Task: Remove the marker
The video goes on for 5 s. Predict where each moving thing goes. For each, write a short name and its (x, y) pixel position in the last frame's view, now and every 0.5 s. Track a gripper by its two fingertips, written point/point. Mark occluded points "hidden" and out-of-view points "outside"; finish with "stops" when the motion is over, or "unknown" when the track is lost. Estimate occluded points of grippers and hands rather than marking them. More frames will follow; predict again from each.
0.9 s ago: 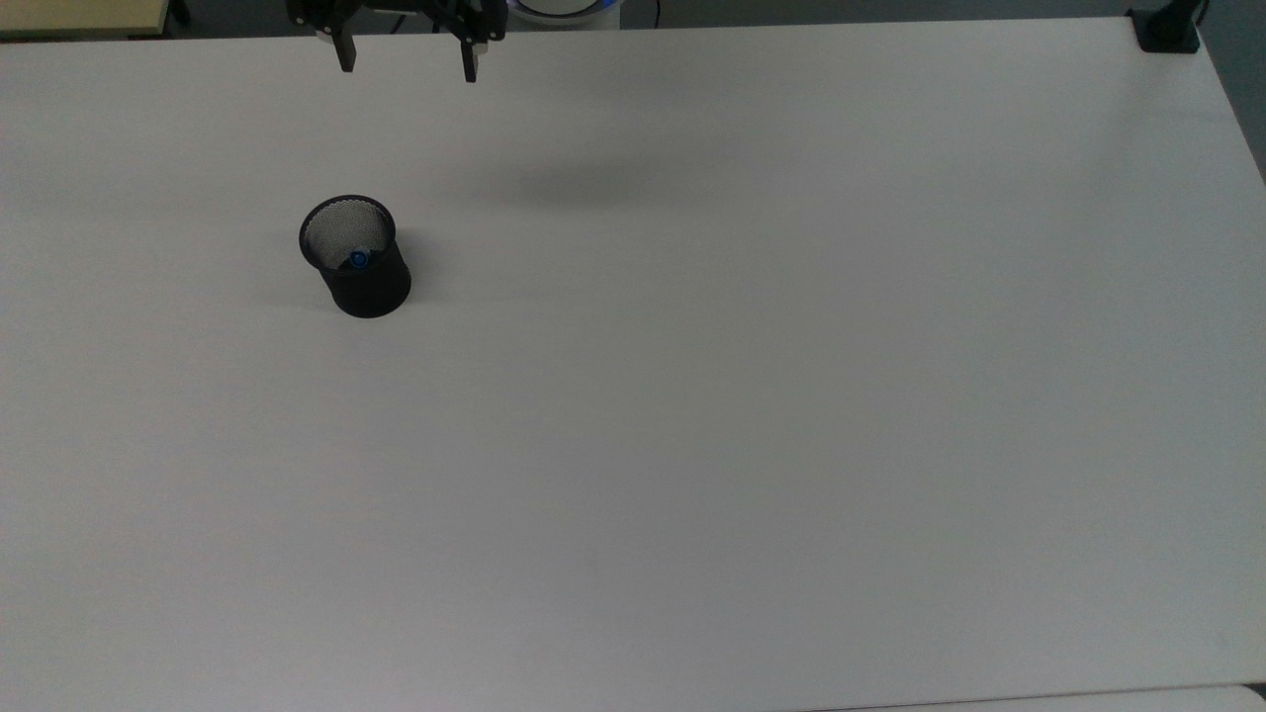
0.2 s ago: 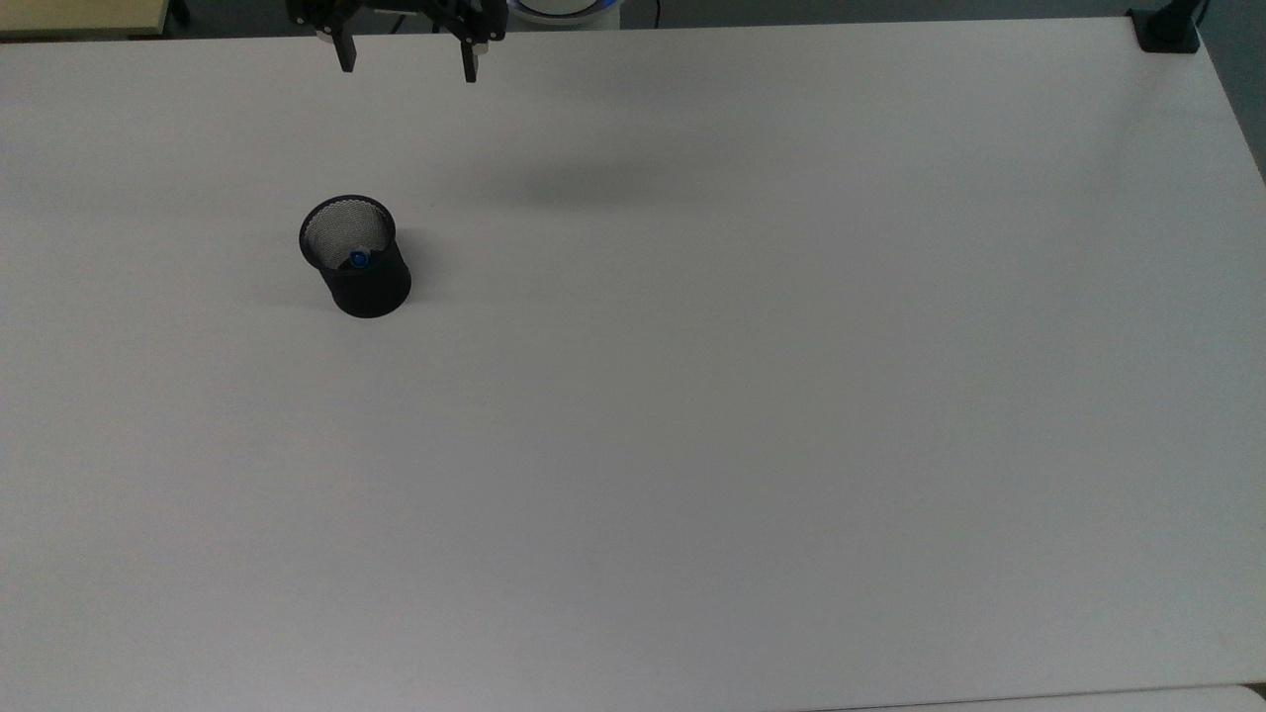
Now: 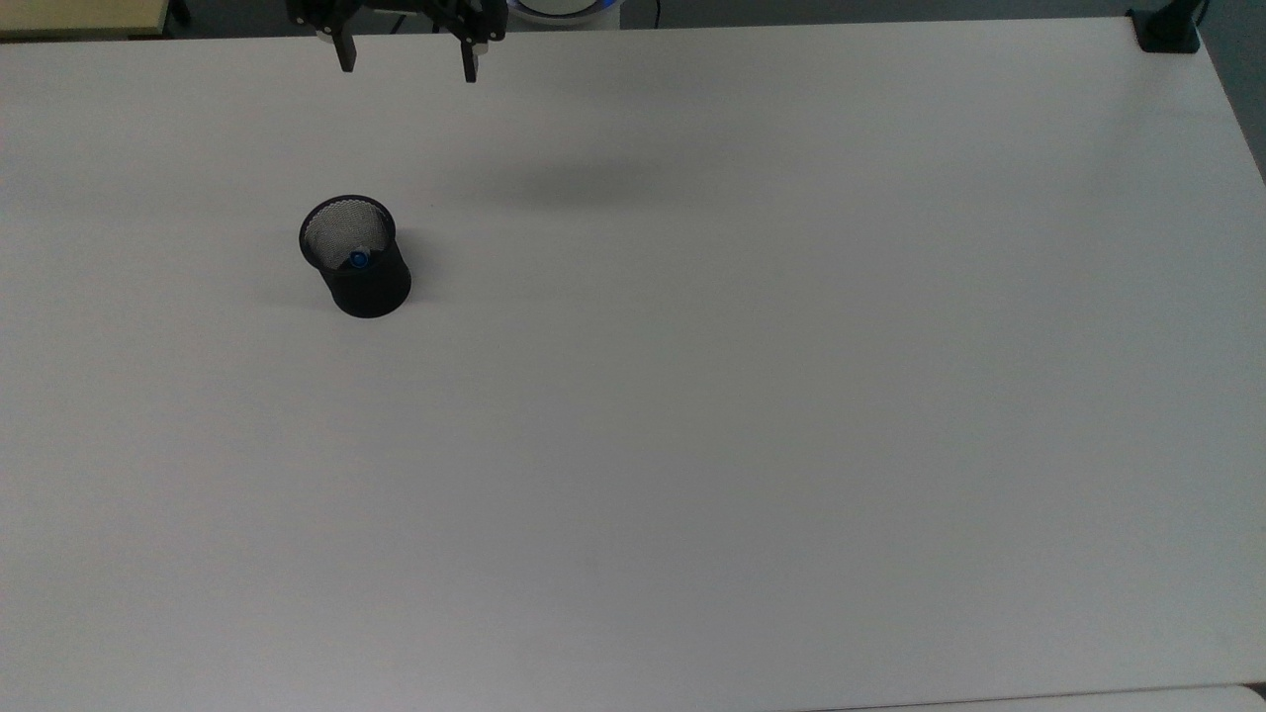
blue and white marker: (366, 269) (366, 269) (366, 269) (366, 269) (366, 269) (367, 263) (361, 209) (408, 164) (541, 173) (638, 246) (647, 276)
gripper: (356, 63)/(466, 73) (313, 60)/(425, 62) (253, 75)/(361, 60) (260, 187)/(360, 177) (295, 251)/(372, 246) (350, 273)/(369, 272) (336, 250)/(355, 249) (380, 132)/(399, 130) (542, 184)/(560, 181) (635, 266)/(651, 264) (643, 310)/(659, 310)

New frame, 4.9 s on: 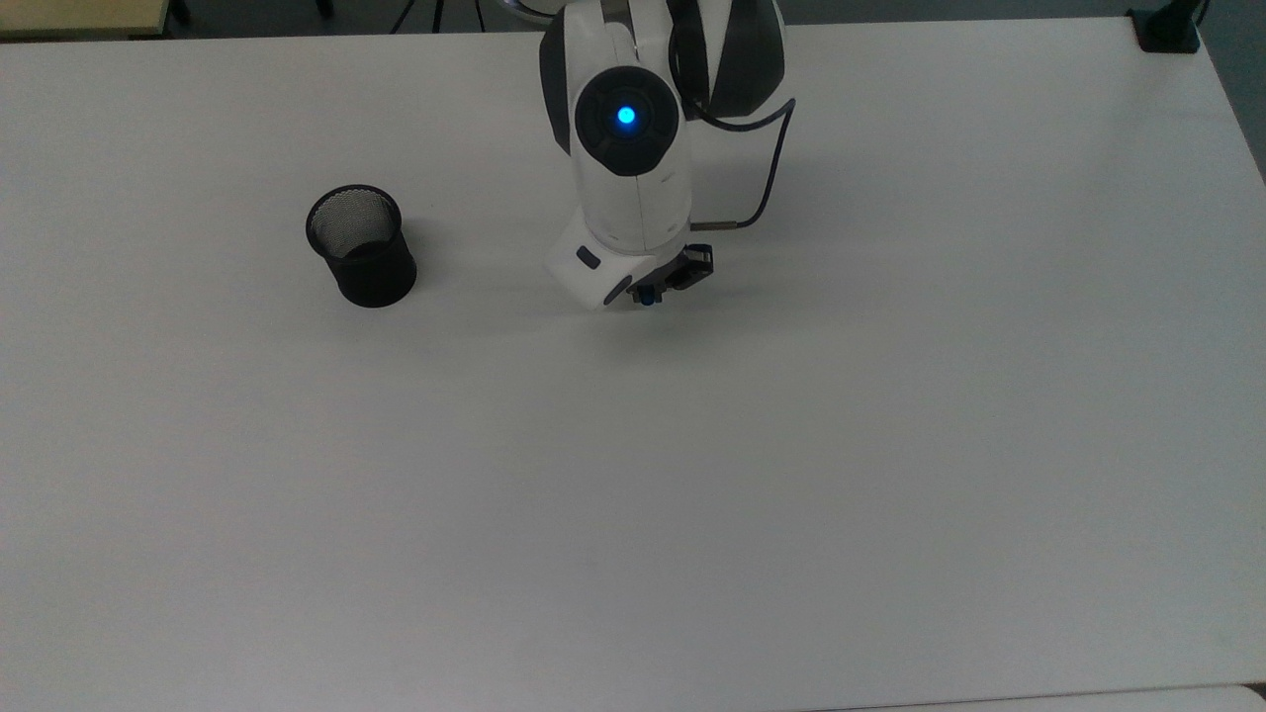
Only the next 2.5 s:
gripper: (642, 301)/(658, 300) (623, 322)/(683, 322) (564, 235)/(660, 242) (469, 74)/(575, 93) (420, 33)/(525, 58) (386, 44)/(496, 62)

